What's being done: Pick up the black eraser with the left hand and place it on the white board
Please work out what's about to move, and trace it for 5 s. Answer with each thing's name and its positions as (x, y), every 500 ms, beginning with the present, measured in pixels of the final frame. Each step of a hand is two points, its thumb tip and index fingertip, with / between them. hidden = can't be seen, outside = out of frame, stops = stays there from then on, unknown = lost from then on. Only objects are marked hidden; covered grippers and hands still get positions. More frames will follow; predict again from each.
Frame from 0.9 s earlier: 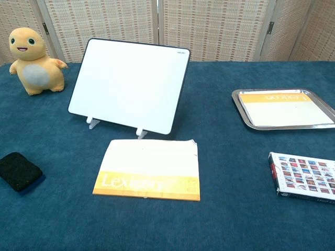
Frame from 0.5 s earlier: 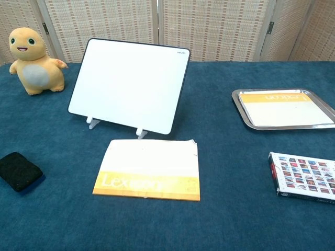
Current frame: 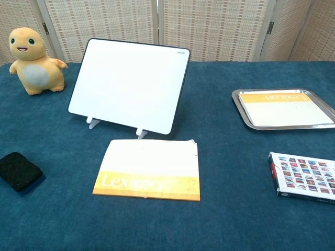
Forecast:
black eraser: (20, 173) (20, 173) (20, 173) (21, 171) (21, 168) (22, 151) (46, 116) (82, 93) (101, 91) (111, 97) (119, 104)
left hand: outside (6, 192)/(35, 159) (9, 190)/(37, 161) (11, 186)/(36, 160) (12, 181)/(32, 157) (15, 165)/(31, 141) (44, 131)/(55, 105) (85, 107)/(89, 82) (105, 104)/(107, 79) (115, 110)/(118, 86) (123, 117)/(127, 93)

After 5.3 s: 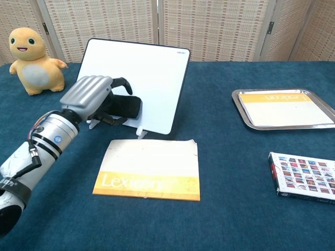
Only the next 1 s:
left hand: (126, 119)/(131, 94) (126, 121)/(133, 89) (90, 113)/(98, 71)

